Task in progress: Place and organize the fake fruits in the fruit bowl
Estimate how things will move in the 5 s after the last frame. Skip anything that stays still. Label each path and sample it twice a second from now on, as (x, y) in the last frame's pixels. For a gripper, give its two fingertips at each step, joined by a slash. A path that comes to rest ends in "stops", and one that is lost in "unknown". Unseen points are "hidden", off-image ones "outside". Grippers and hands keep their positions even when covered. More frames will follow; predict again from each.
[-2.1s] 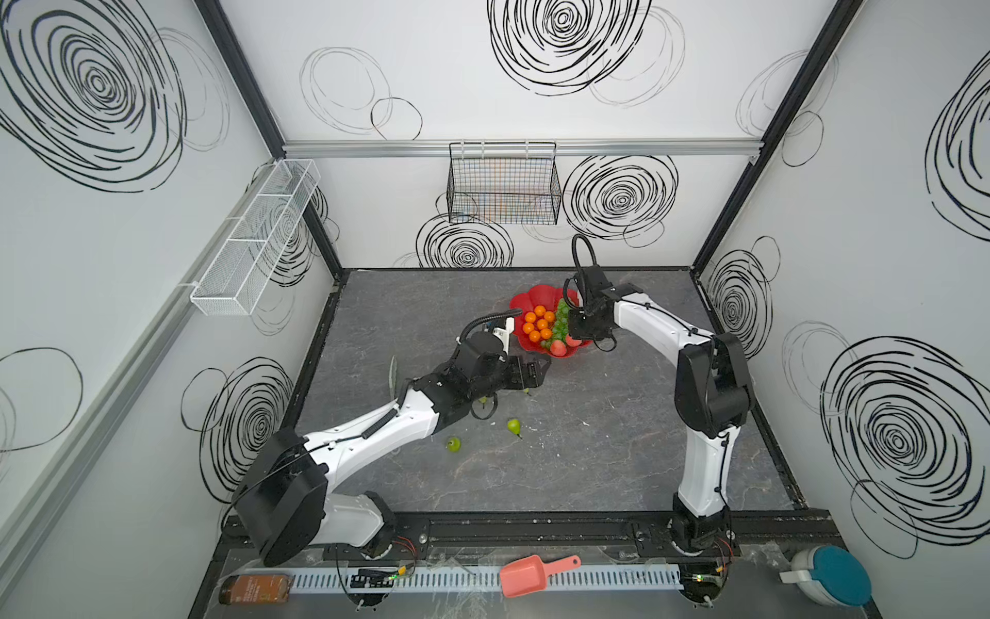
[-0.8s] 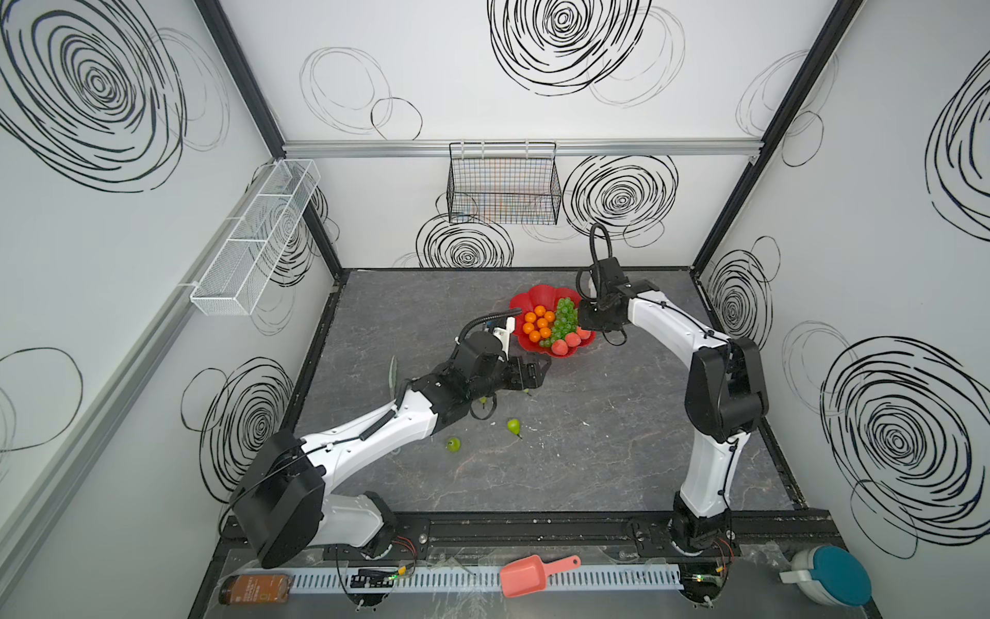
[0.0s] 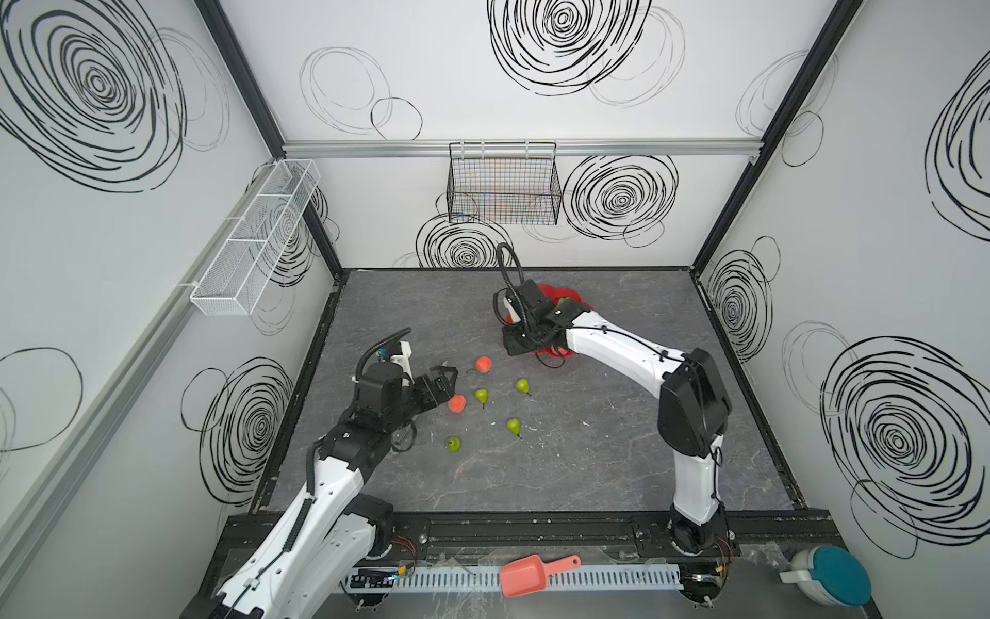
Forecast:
pink peach: (484, 364) (484, 364) (484, 364) hidden hidden hidden hidden hidden hidden hidden (541, 344)
left gripper: (456, 368)/(452, 392) (439, 368)/(435, 388) (441, 368)/(436, 388) (442, 368)/(436, 388) (442, 368)/(436, 388) (442, 368)/(436, 388) (442, 368)/(436, 388) (470, 376)/(461, 399) (506, 371)/(497, 394) (526, 374)/(515, 396) (526, 373)/(515, 396)
right gripper: (507, 350)/(520, 354) (475, 362)/(492, 365) (473, 361)/(492, 364) (475, 363)/(491, 365) (476, 365)/(490, 367) (476, 367)/(490, 367) (476, 367)/(490, 367) (493, 348)/(507, 350) (531, 341)/(545, 345) stops

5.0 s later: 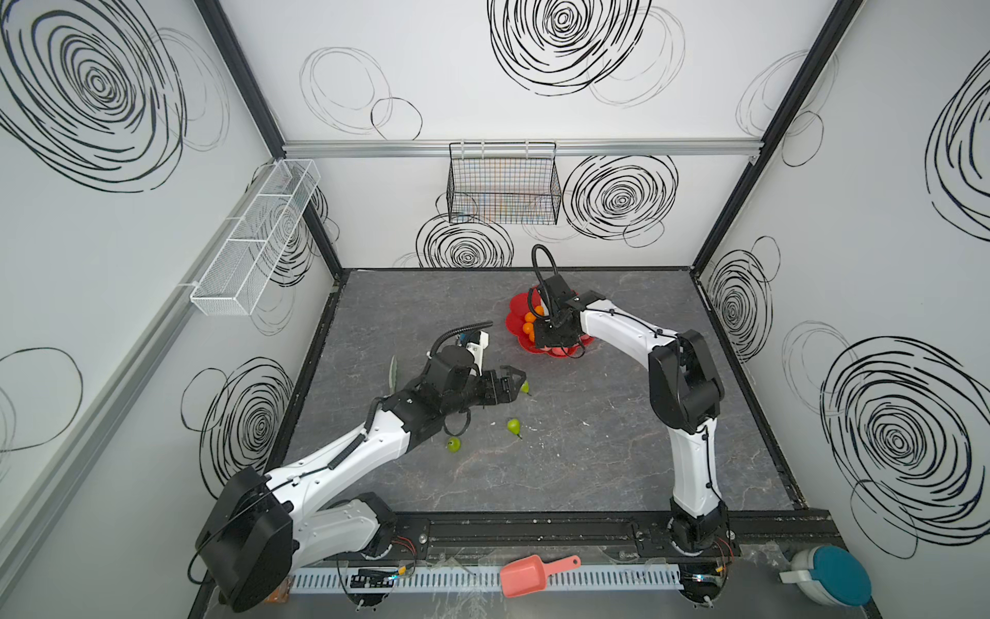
left gripper: (526, 373)/(515, 396) (526, 373)/(515, 396) (548, 374)/(535, 398) (560, 377)/(548, 399) (561, 376)/(549, 398) (560, 374)/(547, 396) (544, 369)/(533, 391) (506, 359)/(497, 383) (444, 366)/(439, 388) (420, 373)/(417, 395) (419, 374)/(416, 395)
right gripper: (537, 342)/(551, 347) (534, 337)/(549, 342) (569, 328)/(582, 333) (583, 332)/(593, 337) (584, 332)/(593, 337) (580, 332)/(590, 336) (577, 327)/(586, 332) (567, 322)/(578, 326) (492, 366)/(506, 369) (448, 396)/(464, 395) (445, 401)/(463, 399)

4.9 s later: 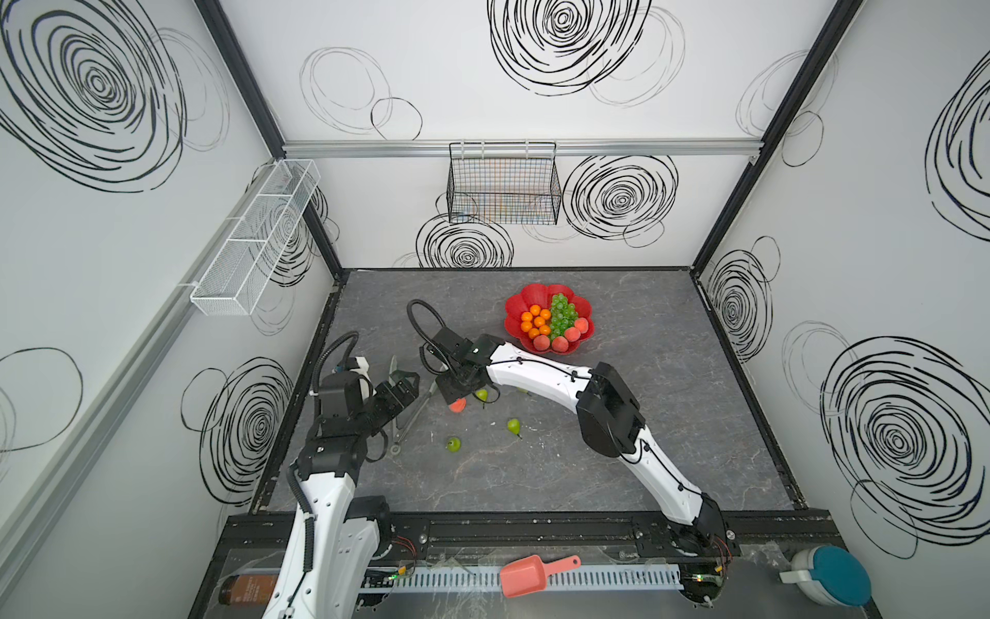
pink peach: (456, 404) (456, 404) hidden hidden hidden hidden hidden hidden hidden hidden (549, 336)
left gripper: (419, 374)/(416, 395) (419, 374)/(416, 395) (419, 374)/(418, 395) (425, 375)/(421, 395) (453, 376)/(446, 399) (483, 379)/(473, 402) (526, 377)/(515, 400) (537, 373)/(526, 394) stops
right gripper: (445, 399)/(463, 398) (445, 405)/(464, 402) (449, 409)/(463, 404) (452, 406)/(464, 401) (464, 383)/(477, 382) (483, 359)/(497, 361) (536, 343)/(550, 348) (544, 340)/(558, 345) (543, 337)/(557, 341) stops

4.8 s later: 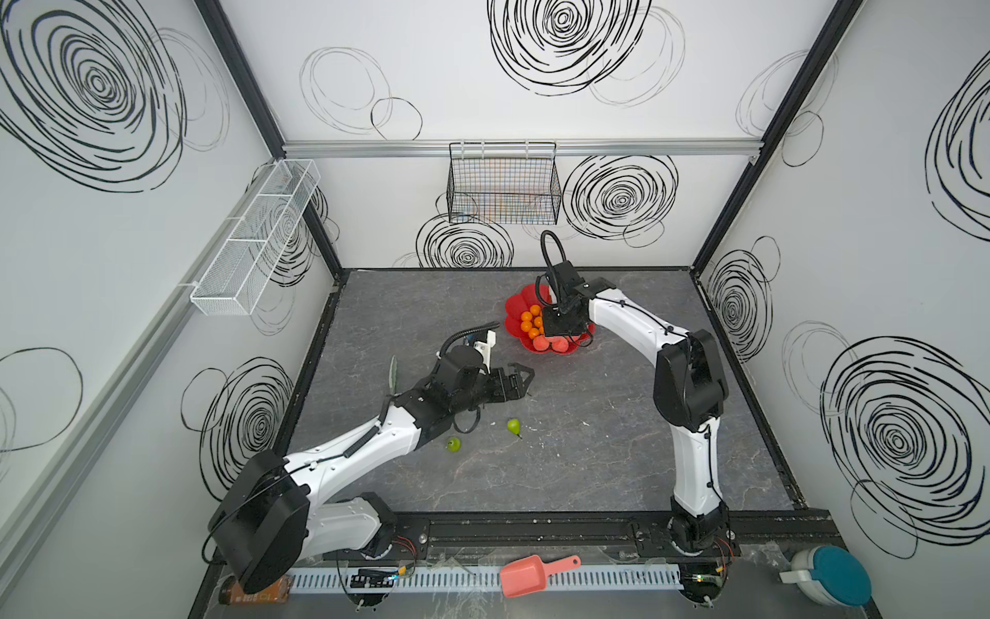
left gripper: (534, 370)/(523, 393) (534, 370)/(523, 393) (533, 371)/(522, 393) (531, 371)/(521, 394) (524, 368)/(514, 391) (521, 365)/(510, 387) (521, 365)/(510, 387) (521, 365)/(510, 387) (515, 363)/(504, 386) (490, 369)/(480, 394) (480, 392)/(470, 417)
right gripper: (544, 331)/(557, 336) (546, 334)/(556, 337) (545, 336)/(554, 339) (544, 339)/(553, 342) (543, 338)/(552, 341) (545, 330)/(554, 333) (544, 330)/(553, 333) (540, 335)/(549, 340) (536, 335)/(546, 339) (523, 348)/(535, 350) (509, 379)/(524, 379)

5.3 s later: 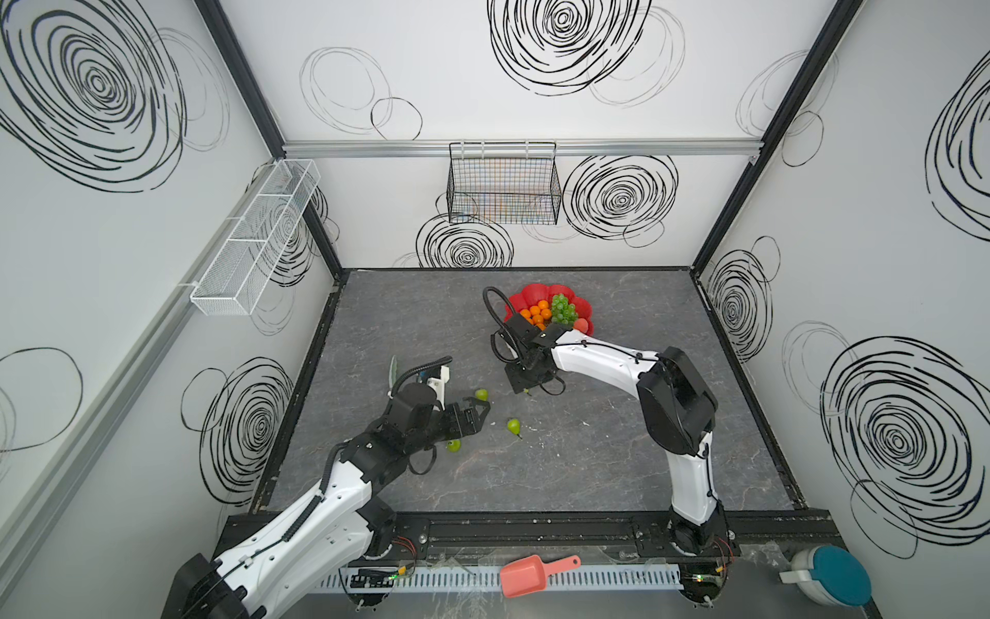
small green pear: (523, 387) hidden hidden hidden hidden hidden hidden hidden hidden hidden (521, 317)
left gripper: (489, 404)/(478, 429) (490, 402)/(480, 427) (490, 402)/(480, 427) (487, 399)/(478, 423) (492, 366)/(482, 388) (498, 350)/(490, 370) (498, 342)/(491, 362) (497, 340)/(488, 361) (495, 340)/(486, 362) (478, 367)/(469, 392) (487, 410)/(475, 436)
right gripper: (512, 388)/(529, 387) (514, 392)/(530, 388) (517, 392)/(529, 388) (515, 387)/(528, 386) (524, 344)/(536, 345) (528, 326)/(539, 329) (521, 320)/(532, 323) (516, 318)/(528, 321) (514, 317)/(528, 320) (514, 330)/(527, 331) (509, 412)/(524, 409)

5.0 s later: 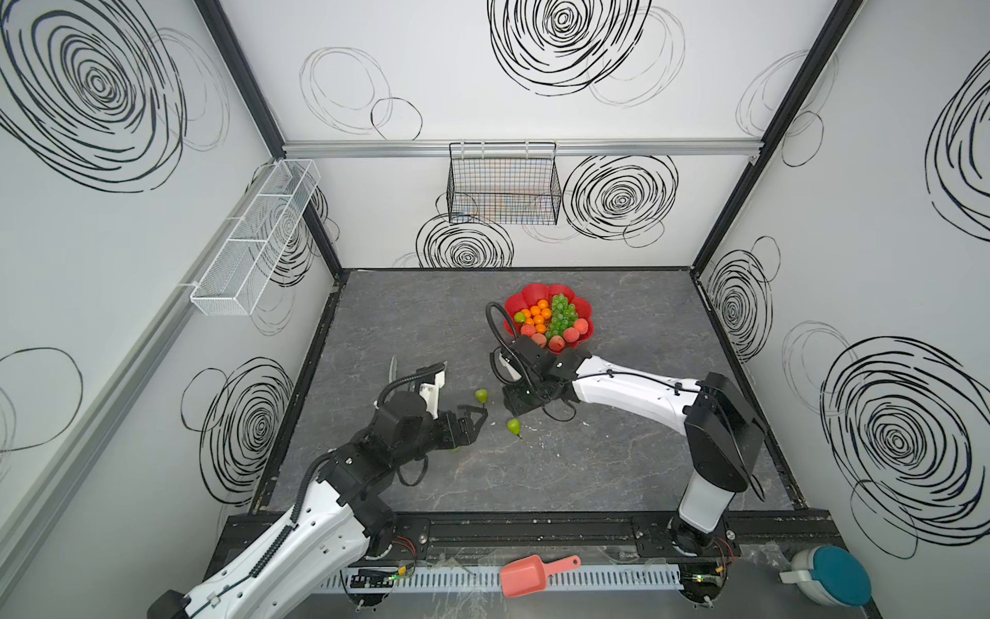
left gripper: (487, 410)/(475, 436) (493, 424)/(481, 450) (493, 422)/(481, 449) (493, 422)/(481, 449) (491, 413)/(480, 439) (487, 396)/(477, 420) (489, 375)/(480, 398) (497, 353)/(488, 374) (494, 338)/(486, 359) stops
right gripper: (509, 412)/(524, 409) (506, 430)/(523, 426) (506, 432)/(522, 427) (507, 432)/(520, 427) (509, 423)/(522, 419) (513, 406)/(525, 404) (520, 375)/(533, 376) (528, 331)/(540, 336) (519, 323)/(530, 326) stops

